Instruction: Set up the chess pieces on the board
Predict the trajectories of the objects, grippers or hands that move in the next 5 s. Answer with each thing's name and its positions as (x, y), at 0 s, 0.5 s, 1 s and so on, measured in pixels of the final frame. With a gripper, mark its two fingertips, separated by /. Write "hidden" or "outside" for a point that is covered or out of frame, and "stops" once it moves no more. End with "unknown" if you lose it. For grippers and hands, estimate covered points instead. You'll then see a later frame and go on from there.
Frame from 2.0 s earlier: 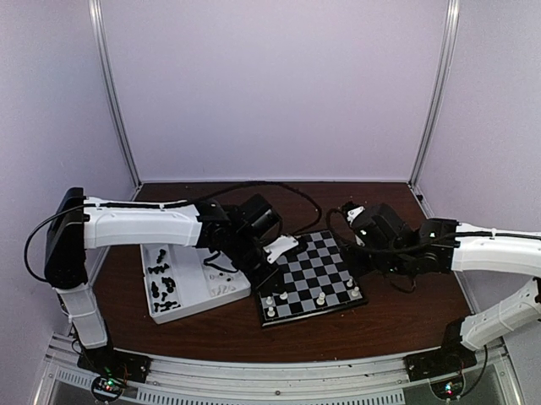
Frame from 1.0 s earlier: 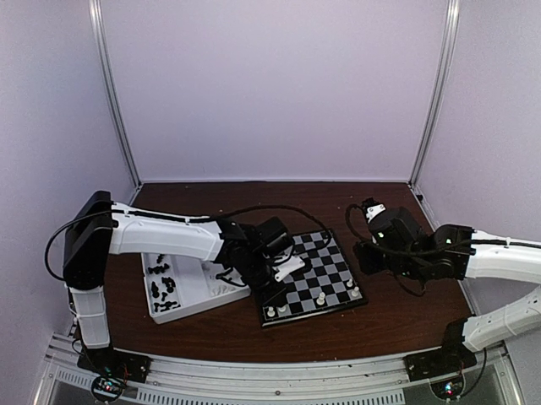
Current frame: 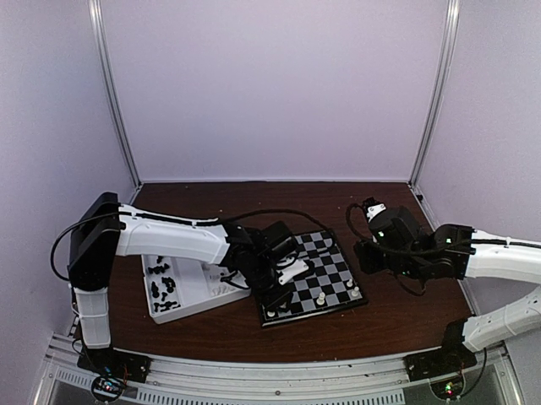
white chess pawn: hidden (227, 273) (227, 273) (227, 273) (227, 273) (228, 272) (235, 268) (258, 270) (280, 286) (281, 294) (281, 297)
left gripper: (278, 310)/(289, 306) (265, 280)/(274, 274) (226, 266)/(235, 262) (225, 272)/(234, 269) (225, 275)/(233, 273) (226, 274)/(232, 272) (232, 269)/(238, 266) (254, 270)/(260, 267) (276, 287)/(282, 283) (278, 294)/(283, 291) (278, 297)/(283, 293)

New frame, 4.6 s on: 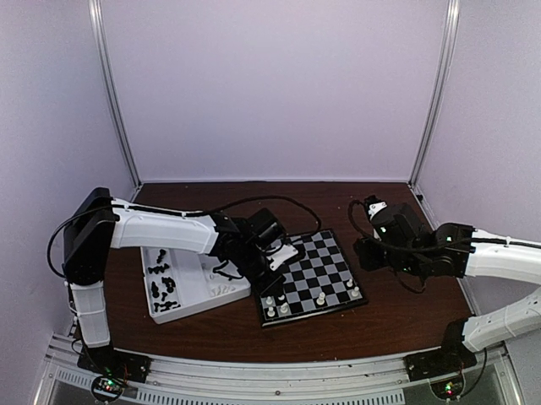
left gripper: (278, 296)/(283, 293) (277, 297)/(283, 294) (276, 299)/(282, 296) (271, 291)/(281, 288) (260, 266)/(270, 261) (214, 247)/(223, 244) (214, 252)/(222, 249) (221, 251)/(229, 249) (223, 253)/(229, 251) (223, 252)/(228, 249) (229, 246)/(234, 243)
right gripper: (364, 269)/(357, 253) (365, 269)/(357, 253) (365, 270)/(358, 254) (365, 271)/(358, 255) (365, 271)/(358, 255) (361, 269)/(353, 252) (364, 265)/(356, 247) (366, 263)/(357, 244) (366, 263)/(358, 244) (363, 264)/(355, 246) (339, 257)/(330, 240)

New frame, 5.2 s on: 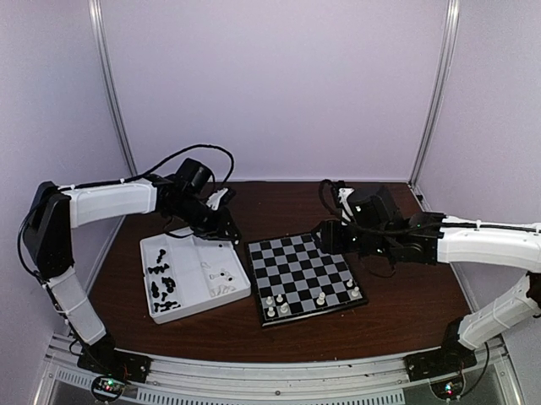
white chess pawn: (237, 241) (264, 246) (279, 248) (281, 248) (283, 249) hidden hidden hidden (291, 257) (282, 260) (270, 267)
left gripper: (234, 242)/(239, 239) (261, 248)/(267, 244) (276, 250)/(280, 245) (278, 250)/(283, 245) (280, 251)/(284, 245) (282, 250)/(286, 245) (280, 246)/(284, 242) (272, 237)/(276, 233) (264, 228)/(268, 224) (250, 267)/(250, 246) (251, 274)/(264, 251)
right gripper: (320, 250)/(312, 234) (296, 254)/(284, 241) (288, 261)/(278, 245) (286, 262)/(279, 247) (284, 261)/(280, 249) (283, 257)/(281, 248) (284, 256)/(284, 250) (287, 261)/(288, 255) (290, 265)/(293, 259) (280, 269)/(286, 261) (271, 276)/(275, 268)

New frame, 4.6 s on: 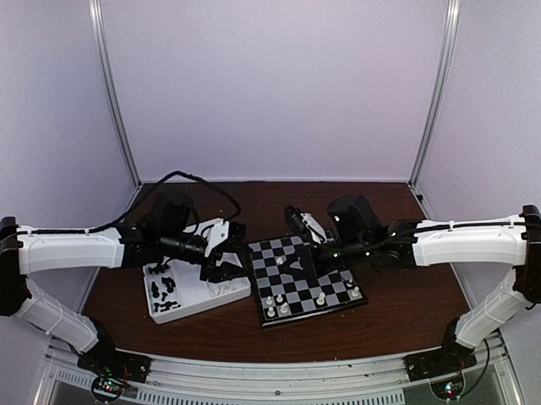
white chess pawn: (281, 261) (269, 267) (268, 268) (268, 266) (271, 260) (274, 253) (274, 252) (274, 252) (274, 252) (293, 253) (324, 260)
left gripper: (249, 273)/(248, 250) (252, 274)/(266, 251) (257, 270)/(271, 253) (261, 269)/(272, 257) (268, 264)/(275, 256) (275, 257)/(278, 250) (275, 256)/(278, 249) (275, 256)/(278, 250) (275, 257)/(278, 249) (265, 264)/(270, 239) (239, 259)/(257, 245)
right gripper: (279, 269)/(285, 261) (270, 278)/(273, 269) (268, 276)/(272, 268) (268, 272)/(272, 265) (270, 268)/(275, 260) (280, 258)/(282, 250) (279, 254)/(280, 248) (277, 254)/(279, 248) (276, 254)/(278, 249) (296, 254)/(296, 249) (326, 262)/(327, 256)

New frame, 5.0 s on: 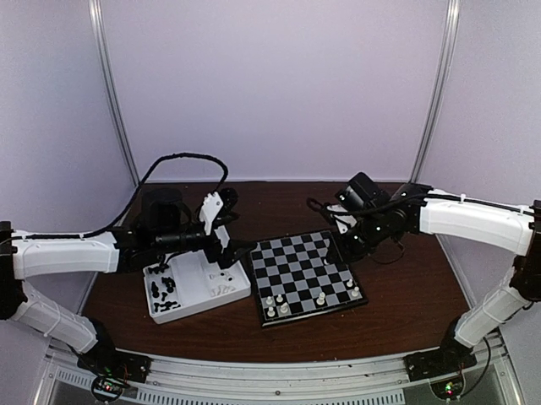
white chess pawn: (326, 261) (335, 277) (339, 284) stops
left gripper: (237, 259)/(256, 246) (220, 262)/(237, 245) (216, 264)/(232, 246) (216, 264)/(232, 247) (216, 264)/(232, 247) (211, 261)/(224, 246) (203, 252)/(211, 244) (213, 245)/(220, 242) (215, 245)/(224, 243) stops
right gripper: (328, 262)/(329, 256) (336, 279)/(332, 275) (342, 284)/(336, 282) (343, 286)/(336, 284) (343, 287)/(336, 285) (343, 284)/(333, 283) (341, 270)/(331, 267) (343, 263)/(332, 257) stops

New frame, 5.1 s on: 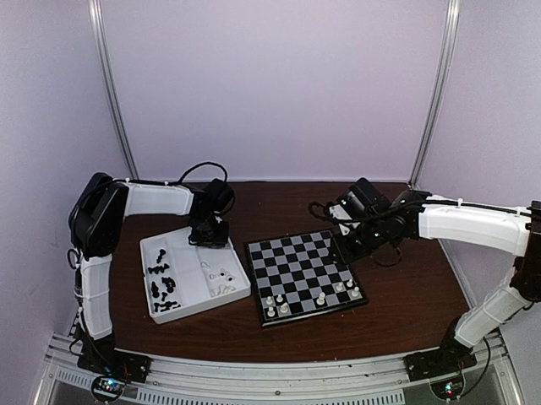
white chess pawn: (219, 246) hidden hidden hidden (239, 253) (244, 256) (243, 256) (243, 256) (243, 256) (245, 260) (246, 263)
left gripper: (217, 247)/(223, 246) (214, 251)/(220, 249) (211, 254)/(217, 251) (219, 258)/(223, 254) (238, 259)/(237, 254) (243, 262)/(241, 256) stops
right gripper: (345, 263)/(334, 257) (342, 262)/(331, 256) (338, 261)/(327, 254) (302, 262)/(294, 254) (252, 257)/(249, 251) (246, 254)/(243, 248) (244, 256)/(241, 250) (242, 255)/(239, 249) (243, 256)/(240, 251) (246, 260)/(244, 255) (249, 262)/(247, 257)

